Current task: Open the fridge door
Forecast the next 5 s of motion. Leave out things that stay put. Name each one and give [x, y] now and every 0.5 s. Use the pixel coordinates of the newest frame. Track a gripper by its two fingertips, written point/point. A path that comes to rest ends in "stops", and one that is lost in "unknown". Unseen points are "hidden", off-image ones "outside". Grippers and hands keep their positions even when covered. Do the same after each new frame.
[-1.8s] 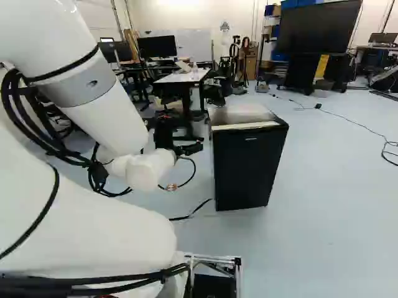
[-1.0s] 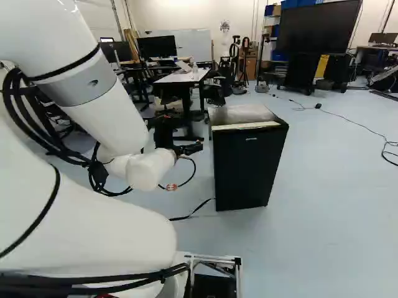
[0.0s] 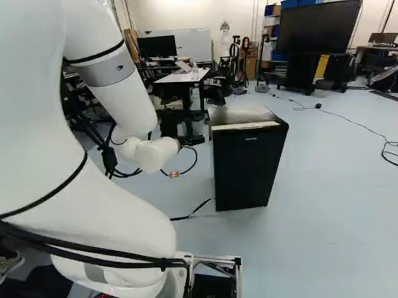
robot's right gripper: [175, 136]/[201, 137] [178, 132]/[202, 135] [181, 129]/[204, 134] [184, 127]/[206, 134] [188, 130]/[208, 139] [196, 138]/[213, 149] [203, 144]/[217, 158] [204, 143]/[218, 157] [205, 142]/[219, 156] [204, 144]/[220, 154] [205, 144]/[221, 153]

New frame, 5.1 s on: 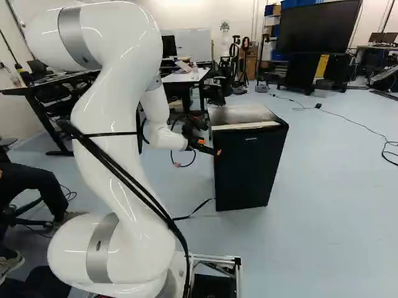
black mini fridge door: [247, 167] [247, 167] [247, 167] [248, 168] [253, 172] [258, 177] [263, 182] stops
robot's right gripper: [205, 144]/[222, 152] [210, 143]/[225, 153] [211, 143]/[227, 153] [217, 145]/[232, 156] [228, 155]/[238, 172] [236, 170]/[239, 192] [242, 185]/[237, 209] [246, 188]/[241, 214] [244, 193]/[241, 220] [236, 189]/[238, 216] [233, 177]/[237, 201]

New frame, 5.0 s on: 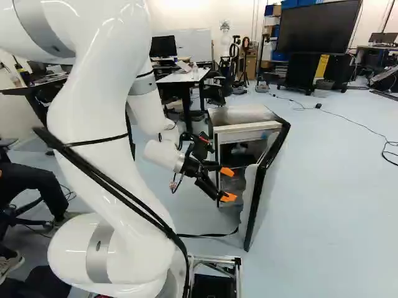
black mini fridge door: [264, 184] [264, 184] [264, 184] [265, 184] [271, 187] [282, 189] [293, 191] [302, 191] [307, 190] [309, 190] [311, 189]
robot's right gripper: [233, 177]/[237, 201] [239, 165]/[241, 187] [250, 160]/[249, 182] [264, 160]/[260, 182] [277, 160]/[272, 183] [291, 160]/[284, 183] [305, 160]/[295, 183] [319, 160]/[308, 184] [331, 160]/[318, 184] [334, 160]/[320, 184] [341, 160]/[327, 184]

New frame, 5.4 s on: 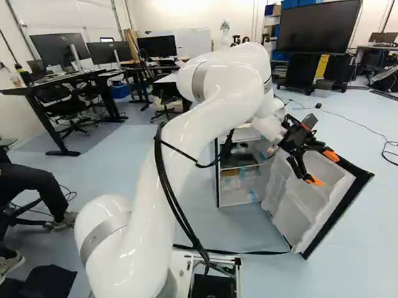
robot's right gripper: [338, 162]/[324, 186] [328, 164]/[317, 189] [318, 164]/[311, 190] [305, 163]/[303, 189] [290, 158]/[293, 183] [275, 153]/[283, 176] [273, 152]/[282, 174] [268, 147]/[279, 169] [258, 140]/[273, 160] [242, 133]/[261, 149] [220, 130]/[243, 141]

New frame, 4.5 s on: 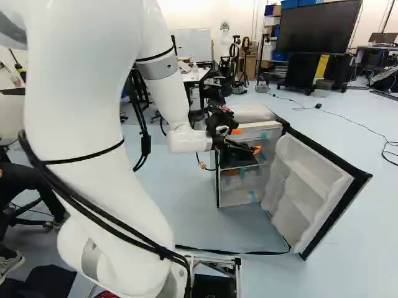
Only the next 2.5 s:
robot's right gripper: [242, 133]/[261, 149] [220, 130]/[243, 141] [200, 131]/[224, 138] [184, 136]/[211, 140] [175, 140]/[202, 142] [171, 142]/[199, 143]

